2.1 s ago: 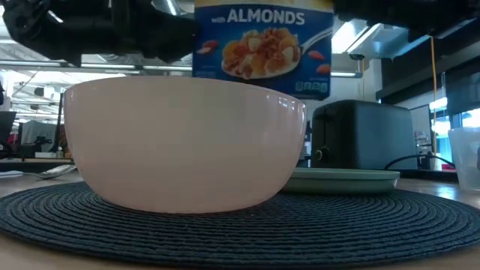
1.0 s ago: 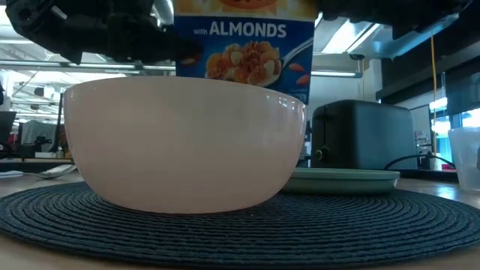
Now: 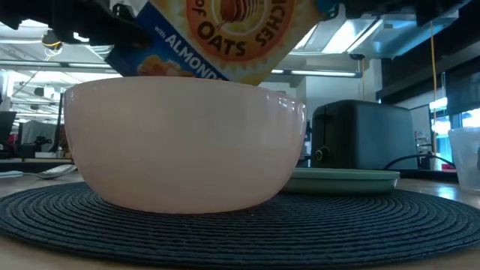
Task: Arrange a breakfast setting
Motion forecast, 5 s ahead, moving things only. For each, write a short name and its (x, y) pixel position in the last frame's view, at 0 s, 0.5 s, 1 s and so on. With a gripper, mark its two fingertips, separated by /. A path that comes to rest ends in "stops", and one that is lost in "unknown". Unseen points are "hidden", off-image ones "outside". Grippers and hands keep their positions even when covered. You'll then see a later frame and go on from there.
Honey Bunches of Oats cereal box: (229, 25) (209, 21) (207, 35) (206, 8) (206, 0) (216, 0) (224, 2) (212, 12) (201, 22) (192, 38) (190, 55)
robot's left gripper: (167, 39)/(158, 41) (146, 20)/(137, 17) (147, 29)/(139, 27) (140, 1)/outside outside outside outside (162, 19)/(158, 15) (160, 54)/(152, 67) (154, 70)/(144, 90) (156, 62)/(148, 87)
robot's right gripper: outside/(291, 1) (340, 12)/(324, 19) (306, 41)/(298, 52) (302, 44)/(294, 56) (298, 15)/(287, 30) outside/(242, 2) outside/(234, 7) (236, 32)/(231, 34) (226, 61)/(224, 54) (224, 69)/(223, 58) (225, 75)/(224, 61)

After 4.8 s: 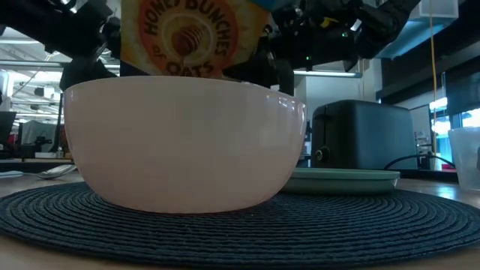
Honey Bunches of Oats cereal box: (189, 51) (191, 60) (191, 32) (193, 10) (198, 10) (201, 19) (210, 10) (219, 0) (217, 0) (214, 0) (201, 0)
robot's left gripper: (153, 69)/(143, 93) (161, 64)/(152, 89) (165, 43)/(163, 56) (171, 48)/(170, 50) (187, 58)/(186, 58) (176, 67)/(175, 68) (181, 42)/(179, 36) (174, 29)/(169, 15) (186, 40)/(180, 27) (172, 37)/(162, 31) (159, 7)/outside
robot's right gripper: (224, 71)/(223, 59) (225, 74)/(224, 59) (227, 42)/(225, 42) (235, 12)/(231, 16) outside (235, 45)/(230, 53) (226, 28)/(221, 36) (230, 8)/(225, 16) outside/(226, 7) (231, 8)/(224, 16) outside/(229, 10)

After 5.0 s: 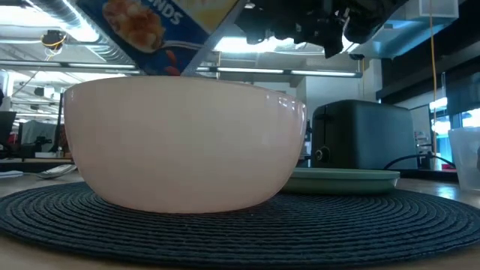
Honey Bunches of Oats cereal box: (201, 0) (187, 0) (116, 0) (60, 26) (75, 26) (90, 26) (105, 26) (124, 26) (132, 11) (141, 1) (143, 4)
translucent pink bowl: (185, 143) (185, 143) (185, 143) (185, 143) (185, 143) (185, 143) (185, 143) (185, 143) (183, 139) (161, 124) (152, 132)
robot's left gripper: (159, 7)/outside outside (98, 8)/outside (63, 42)/(18, 17) (77, 50)/(37, 37) (94, 31)/(55, 15) (114, 18)/outside (127, 16)/(91, 7) (131, 11)/(93, 9) (141, 15)/(105, 18) (142, 15)/(107, 19)
robot's right gripper: outside/(229, 10) outside outside outside/(297, 11) outside/(298, 17) outside/(300, 23) (310, 4)/(302, 28) (312, 6)/(303, 30) stops

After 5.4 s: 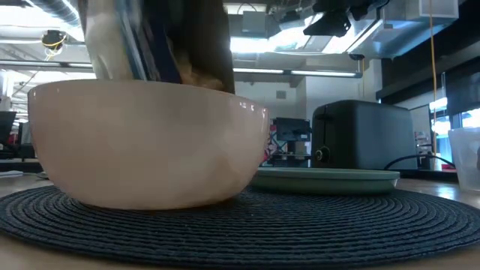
Honey Bunches of Oats cereal box: (143, 8) (149, 4) (147, 0) (147, 0) (148, 0) (146, 0) (140, 0) (134, 0) (135, 0) (143, 0) (135, 0)
robot's left gripper: (136, 3)/(97, 2) (142, 3)/(106, 5) (147, 0)/(113, 6) (145, 0)/(110, 6) outside/(107, 2) outside outside (132, 8)/(97, 12) (134, 4)/(99, 10) outside/(100, 6) outside/(96, 3)

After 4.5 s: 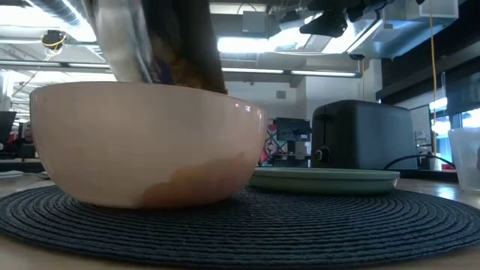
Honey Bunches of Oats cereal box: (143, 0) (135, 0) (135, 6) (135, 13) (133, 19) (116, 26) (111, 24) (106, 21) (101, 19) (97, 21) (85, 17)
robot's left gripper: outside/(100, 6) outside/(96, 3) outside/(98, 2) outside outside (103, 6)/(70, 3) (100, 9)/(70, 6) (94, 12)/(61, 8) (89, 11)/(55, 4) (87, 11)/(52, 3) (82, 9)/outside
robot's right gripper: (307, 9)/(301, 32) (307, 9)/(301, 32) (307, 9)/(301, 32) (307, 9)/(301, 32) outside/(294, 24) outside/(275, 16) outside/(261, 11) outside outside outside outside

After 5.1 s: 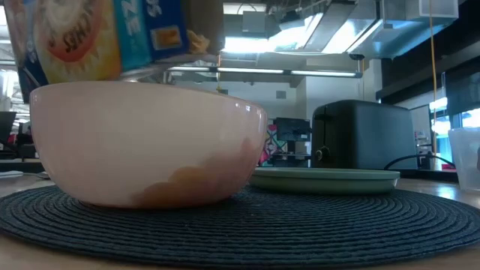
Honey Bunches of Oats cereal box: (83, 16) (89, 11) (96, 5) (116, 2) (218, 23) (306, 44) (309, 43) stops
translucent pink bowl: (149, 143) (149, 143) (149, 143) (149, 143) (154, 129) (161, 109) stops
green plate: (323, 181) (323, 181) (323, 181) (323, 181) (334, 181) (351, 182) stops
robot's left gripper: (79, 8)/outside (77, 7)/outside (78, 7)/outside (90, 5)/outside (115, 5)/outside (119, 7)/outside (120, 7)/outside (121, 7)/outside (123, 26)/(103, 21) (140, 28)/(128, 25) (172, 43)/(165, 37)

